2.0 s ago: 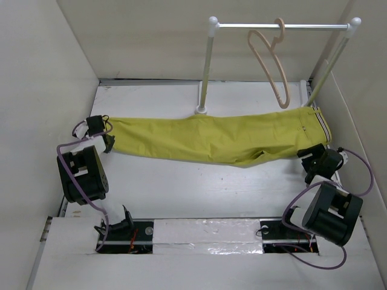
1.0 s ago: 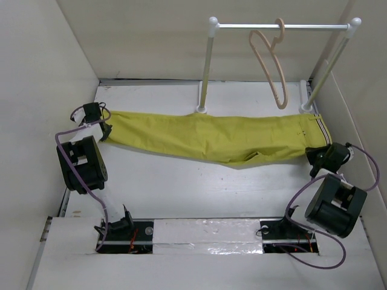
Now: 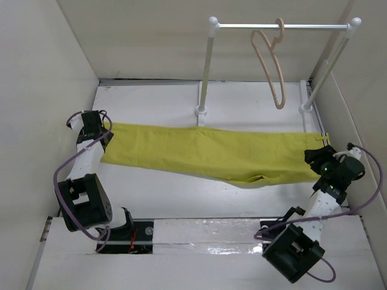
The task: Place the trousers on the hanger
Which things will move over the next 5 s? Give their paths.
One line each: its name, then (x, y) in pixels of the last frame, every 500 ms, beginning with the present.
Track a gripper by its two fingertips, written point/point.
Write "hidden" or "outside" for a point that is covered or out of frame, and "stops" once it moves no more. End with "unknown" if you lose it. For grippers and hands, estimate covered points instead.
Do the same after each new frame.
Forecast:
robot's left gripper: (103, 144)/(108, 137) (199, 128)/(201, 128) (238, 143)/(241, 144) (235, 143)/(238, 143) (228, 136)/(231, 136) (239, 144)/(246, 146) (236, 146)/(243, 148) (226, 139)/(232, 140) (238, 124)/(239, 124) (236, 124)/(237, 124) (236, 129)/(237, 130)
robot's right gripper: (306, 150)/(312, 155) (267, 168)/(270, 169) (255, 173)/(259, 174) (248, 183)/(252, 184) (257, 164)/(261, 165) (256, 175)/(262, 175) (256, 182)/(261, 183) (248, 178)/(251, 178) (315, 166)/(315, 166) (327, 175)/(333, 191) (322, 166)/(324, 173)

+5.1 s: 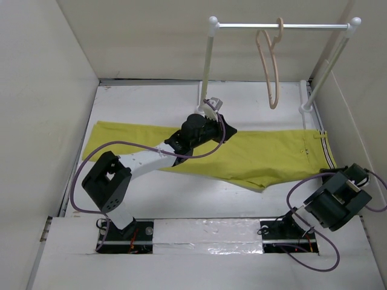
yellow-green trousers: (219, 154) (206, 152) (184, 158) (166, 157) (185, 139) (216, 139) (212, 148) (196, 159) (184, 165) stops
robot's left gripper: (235, 130)/(237, 130) (217, 139)/(218, 140) (193, 149)/(195, 149) (187, 170)/(189, 170) (207, 172)/(209, 172) (250, 175)/(251, 176) (213, 158)/(216, 158) (150, 139)/(153, 138) (127, 144)/(130, 142) (165, 151)/(170, 149) (171, 157)/(174, 156)
robot's right gripper: (322, 169)/(323, 169) (304, 137)/(304, 137) (248, 156)/(248, 156) (223, 132)/(223, 132) (257, 97)/(257, 97) (280, 87)/(280, 87) (237, 84)/(237, 84) (171, 106)/(171, 106) (136, 167)/(144, 159) (194, 155)/(194, 155) (227, 183)/(227, 183)

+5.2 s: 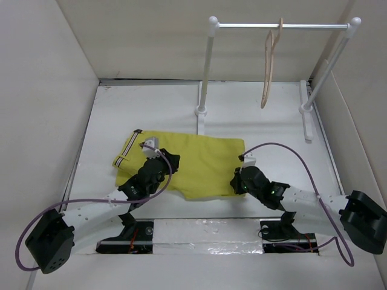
beige plastic hanger: (270, 63) (267, 62) (268, 63) (268, 63) (268, 63) (268, 64) (270, 63) (269, 59) (274, 67) (262, 107) (255, 130)
robot's left gripper: (175, 155)/(178, 155) (184, 151)/(187, 151) (186, 148)/(189, 148) (188, 141)/(190, 141) (185, 140)/(190, 141) (185, 141)/(190, 141) (186, 141)/(191, 141) (186, 141)/(191, 142) (187, 141)/(192, 142) (204, 135)/(214, 138) (243, 113)/(257, 117)
robot's right gripper: (230, 182)/(230, 182) (239, 143)/(239, 143) (244, 142)/(244, 142) (246, 110)/(256, 109) (256, 73)/(275, 74) (272, 76)/(278, 77) (273, 80)/(273, 80) (271, 82)/(271, 82) (281, 79)/(281, 79) (263, 127)/(263, 127) (258, 147)/(258, 147)

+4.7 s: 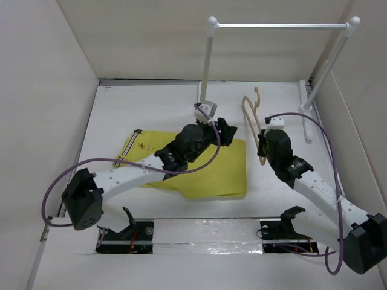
yellow-green trousers: (183, 165) (183, 165) (183, 165) (183, 165) (183, 165) (183, 165) (183, 165) (183, 165) (188, 164) (202, 163) (206, 162)
beige plastic hanger: (255, 126) (255, 132) (252, 133) (245, 144) (251, 164) (246, 166) (243, 164) (241, 163) (232, 165) (212, 166) (202, 167)
robot's left gripper: (224, 124)/(236, 127) (245, 114)/(260, 118) (251, 107)/(256, 108) (241, 121)/(244, 121) (242, 142)/(244, 142) (231, 149)/(233, 148) (226, 145)/(228, 144) (223, 147)/(225, 146) (212, 149)/(214, 148) (193, 153)/(195, 152) (181, 153)/(183, 152)
robot's right gripper: (260, 140)/(260, 140) (256, 150)/(256, 150) (255, 151)/(255, 151) (248, 155)/(264, 154) (255, 153)/(255, 153) (248, 167)/(248, 167) (241, 167)/(246, 166) (240, 166)/(240, 166) (247, 160)/(247, 160) (262, 155)/(262, 155) (266, 153)/(266, 153)

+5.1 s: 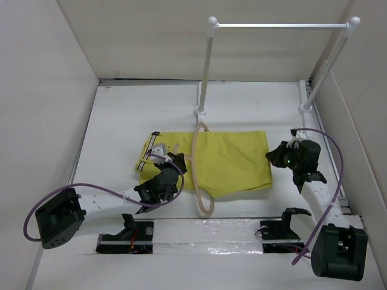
yellow-green trousers: (206, 162) (206, 162) (207, 161) (210, 156) (213, 156) (215, 144) (221, 133) (235, 120) (289, 103) (292, 92) (291, 93)
beige plastic hanger: (200, 167) (199, 166) (202, 161) (212, 150) (216, 149) (220, 137) (232, 125) (253, 104) (289, 75) (296, 60) (301, 57)
robot's left gripper: (179, 153)/(182, 152) (184, 148)/(186, 147) (192, 139)/(194, 139) (208, 124)/(210, 124) (213, 122)/(216, 123) (217, 116)/(220, 116) (217, 93)/(234, 95) (189, 90)/(205, 91) (192, 122)/(207, 123) (188, 136)/(202, 137) (186, 138)/(200, 138)
robot's right gripper: (267, 153)/(267, 153) (267, 154)/(267, 154) (266, 149)/(272, 150) (223, 154)/(233, 147) (204, 162)/(210, 159) (204, 159)/(205, 159) (219, 144)/(220, 144) (241, 118)/(242, 119) (265, 83)/(265, 85) (274, 65)/(274, 67) (284, 63)/(284, 64)

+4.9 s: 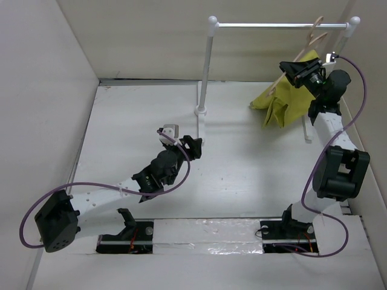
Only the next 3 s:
beige plastic hanger: (301, 57) (303, 56) (305, 55) (306, 55) stops
robot's left gripper: (187, 138)/(201, 138) (186, 139)/(200, 139) (187, 139)/(201, 140) (185, 138)/(199, 138) (182, 137)/(196, 137) (176, 135)/(191, 134) (168, 146)/(182, 144)
robot's right gripper: (282, 62)/(282, 64) (286, 62)/(286, 63) (291, 59)/(291, 60) (292, 62)/(291, 64) (306, 55)/(313, 63) (277, 93)/(286, 98) (244, 140)/(257, 137)

